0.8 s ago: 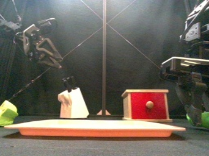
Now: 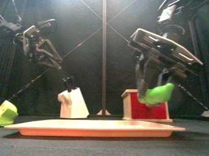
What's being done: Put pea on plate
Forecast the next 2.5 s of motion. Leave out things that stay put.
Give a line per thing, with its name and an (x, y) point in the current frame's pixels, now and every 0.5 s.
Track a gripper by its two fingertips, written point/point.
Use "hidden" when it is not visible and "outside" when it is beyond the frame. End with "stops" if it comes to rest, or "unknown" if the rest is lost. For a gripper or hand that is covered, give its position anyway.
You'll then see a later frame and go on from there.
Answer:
green toy pea pod: (157, 95) (119, 98) (108, 104) (108, 109) (104, 115) (102, 116)
right gripper: (140, 98)/(157, 105) (104, 100)/(121, 110) (93, 105)/(109, 115) (93, 110)/(110, 120) (91, 110)/(113, 122) (89, 109)/(113, 121)

